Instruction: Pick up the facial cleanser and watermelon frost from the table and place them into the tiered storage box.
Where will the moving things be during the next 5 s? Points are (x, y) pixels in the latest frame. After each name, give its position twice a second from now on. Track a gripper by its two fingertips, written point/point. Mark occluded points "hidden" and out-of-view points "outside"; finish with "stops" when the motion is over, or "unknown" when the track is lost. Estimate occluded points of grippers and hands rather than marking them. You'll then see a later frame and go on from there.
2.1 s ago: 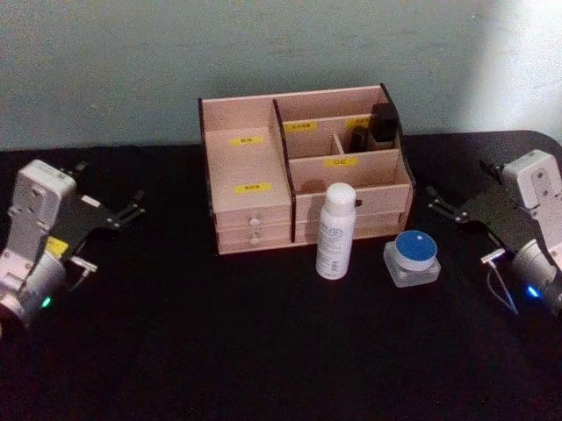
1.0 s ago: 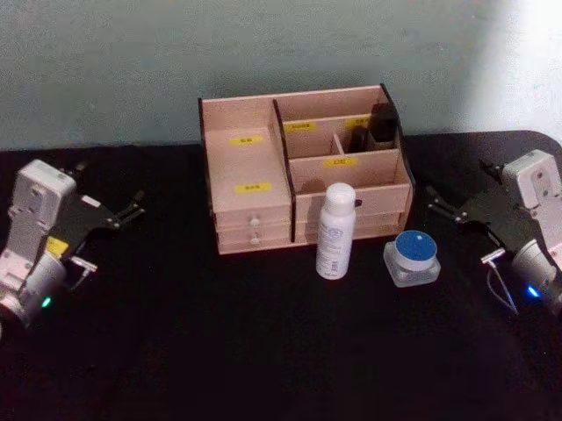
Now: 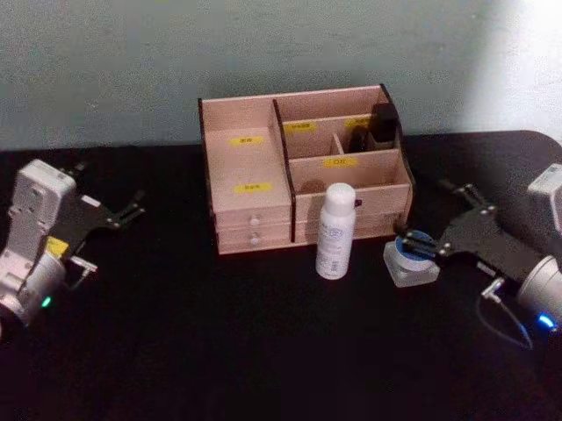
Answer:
white cylindrical bottle: (335, 232) (335, 232) (335, 232) (335, 232) (335, 232) (335, 232) (335, 232) (336, 231) (337, 231) (337, 223) (336, 186)
robot's right gripper: (398, 222)/(441, 185) (353, 250)/(389, 209) (337, 251)/(371, 213) (334, 251)/(367, 215) (326, 247)/(359, 213) (318, 242)/(350, 208) (317, 238)/(350, 204) (319, 234)/(347, 206) (323, 230)/(343, 210) (324, 228)/(343, 208) (322, 188)/(343, 168)

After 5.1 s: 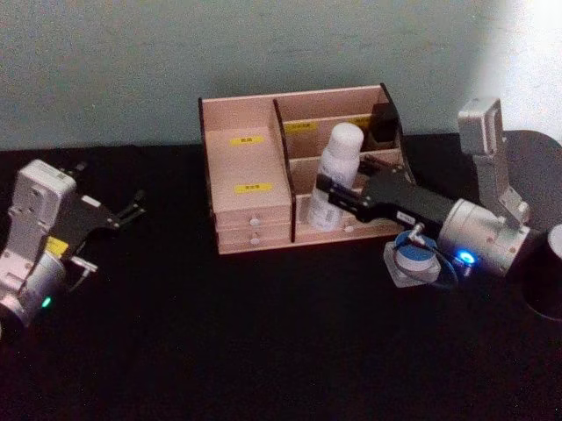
white cylindrical bottle: (335, 178) (337, 130) (337, 104) (330, 100) (324, 107) (319, 119) (317, 126) (319, 130) (323, 133) stops
robot's right gripper: (322, 175)/(342, 156) (325, 122)/(348, 106) (324, 98)/(348, 83) (316, 94)/(340, 81) (310, 103)/(334, 90) (306, 116)/(329, 103) (305, 124)/(327, 112) (305, 125)/(328, 112) (300, 129)/(334, 110) (299, 130)/(336, 109) (313, 117)/(352, 95)

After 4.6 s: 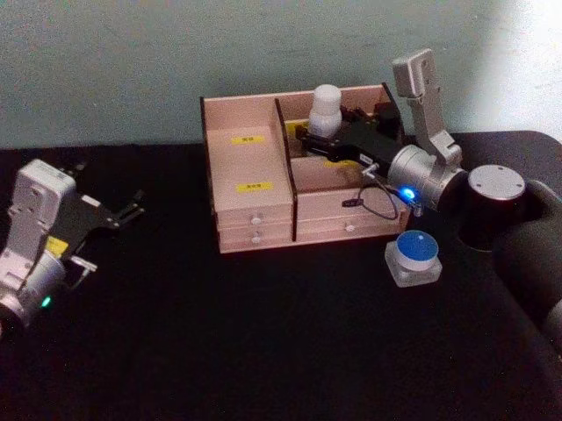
robot's right gripper: (300, 128)/(339, 107) (319, 117)/(359, 94) (361, 129)/(401, 104) (398, 176)/(437, 149) (412, 224)/(449, 197) (408, 244)/(445, 216) (403, 252)/(438, 223) (401, 259)/(436, 229) (400, 262)/(435, 233) stops

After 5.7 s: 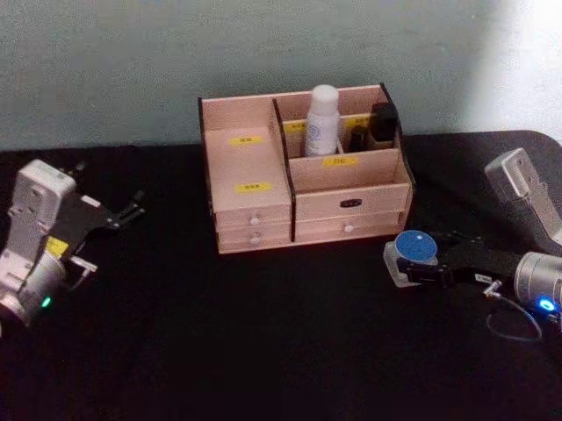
clear jar with blue lid: (412, 260) (410, 257) (410, 257) (401, 258) (378, 251) (345, 232) (314, 211) (288, 188) (269, 173) (260, 168) (251, 164)
robot's right gripper: (401, 262)/(433, 236) (404, 258)/(429, 238) (404, 259)/(429, 238) (397, 260)/(421, 238) (377, 254)/(397, 229) (344, 238)/(363, 211) (313, 216)/(331, 188) (287, 190)/(305, 162) (262, 173)/(281, 145) (250, 161)/(269, 136) (243, 164)/(262, 139)

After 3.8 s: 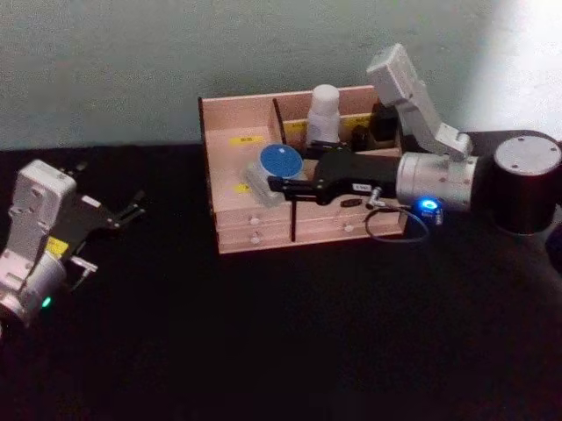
clear jar with blue lid: (273, 175) (264, 170) (255, 166) (248, 162) (248, 163) (247, 163) (245, 162) stops
robot's right gripper: (271, 178)/(290, 150) (254, 165)/(273, 139) (244, 162)/(264, 137) (243, 165)/(262, 140) (243, 165)/(263, 140) (243, 165)/(263, 141) (241, 171)/(268, 137) (241, 171)/(268, 137) (244, 151)/(273, 118) (257, 149)/(286, 114) (331, 190)/(359, 152)

